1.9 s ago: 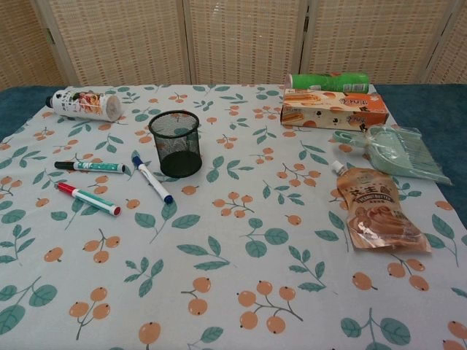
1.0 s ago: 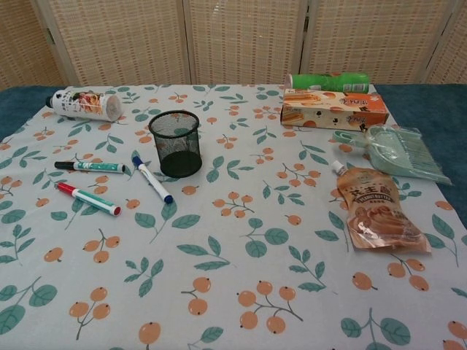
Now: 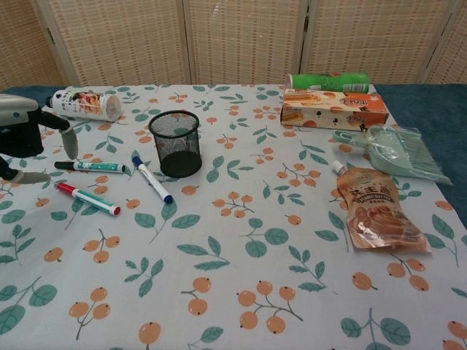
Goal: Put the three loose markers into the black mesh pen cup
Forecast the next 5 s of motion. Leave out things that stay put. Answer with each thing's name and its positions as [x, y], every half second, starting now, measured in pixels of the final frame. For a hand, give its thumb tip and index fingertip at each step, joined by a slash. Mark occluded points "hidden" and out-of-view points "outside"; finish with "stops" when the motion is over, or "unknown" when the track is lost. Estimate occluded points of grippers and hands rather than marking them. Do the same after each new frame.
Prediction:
red-capped marker: [88, 199] [88, 199] [88, 199] [88, 199] [88, 199] [87, 200] [78, 182] [94, 93] [126, 54] [173, 81] [182, 119]
robot hand: [50, 178]/[74, 157] [65, 187]/[85, 173] [79, 196]/[99, 183] [88, 203]/[107, 191] [90, 206]/[106, 197] [93, 209]/[103, 201] [88, 192]/[96, 182] [103, 93]/[100, 78] [135, 48]/[126, 33] [182, 77]/[177, 68] [191, 102]/[191, 81]

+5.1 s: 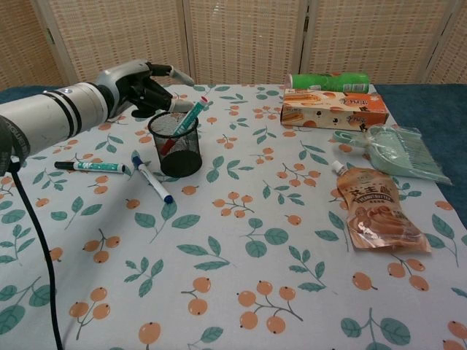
red-capped marker: [184, 126] [182, 136] stops
black-capped marker: [90, 167] [90, 167] [90, 167] [90, 167] [90, 167] [90, 167] [90, 167] [90, 167] [90, 167] [88, 166] [78, 120]
robot hand: [193, 106]/[193, 84] [152, 112]/[161, 68] [9, 150]/[35, 107] [34, 163]/[55, 132] [66, 169]/[83, 146] [78, 169]/[93, 151] [83, 171]/[97, 156] [87, 172]/[100, 161] [91, 173]/[101, 163] [91, 171]/[97, 162] [82, 122]/[84, 111]

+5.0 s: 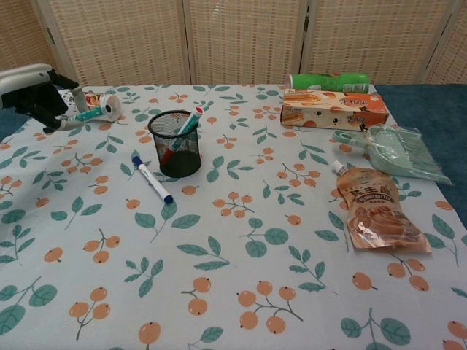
black-capped marker: [78, 120] [82, 25] [158, 63] [182, 77] [186, 106] [182, 132] stops
robot hand: [82, 122]/[84, 111] [89, 22]/[80, 9] [162, 64]/[156, 55] [189, 77]/[182, 69] [192, 96]/[185, 78] [153, 121]/[155, 83] [68, 157]/[96, 106] [71, 217]/[113, 174] [93, 196]/[131, 166] [121, 188]/[151, 166] [146, 186]/[173, 170]

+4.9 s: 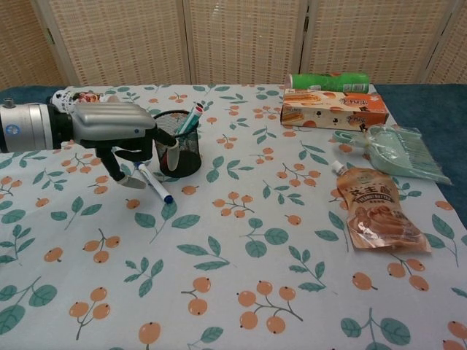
blue-capped marker: [153, 180] [153, 180] [153, 180] [154, 180] [155, 179] [149, 176] [136, 136] [118, 42] [157, 41] [179, 66] [183, 101]
robot hand: [145, 186]/[172, 170] [151, 187]/[175, 172] [154, 187]/[176, 178] [158, 189]/[178, 184] [160, 192]/[176, 189] [157, 192]/[163, 183] [149, 145]/[151, 136] [129, 24]/[123, 23] [168, 12]/[161, 2] [189, 41]/[182, 31] [193, 73]/[192, 57]

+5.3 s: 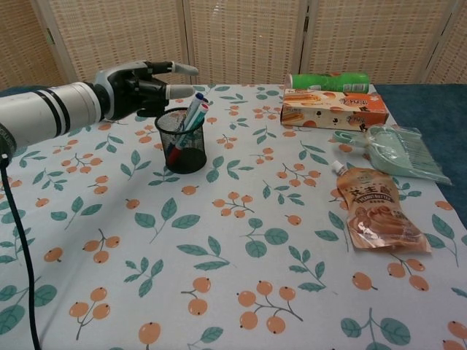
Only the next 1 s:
robot hand: [193, 91]/[198, 72] [141, 105]/[154, 46] outside

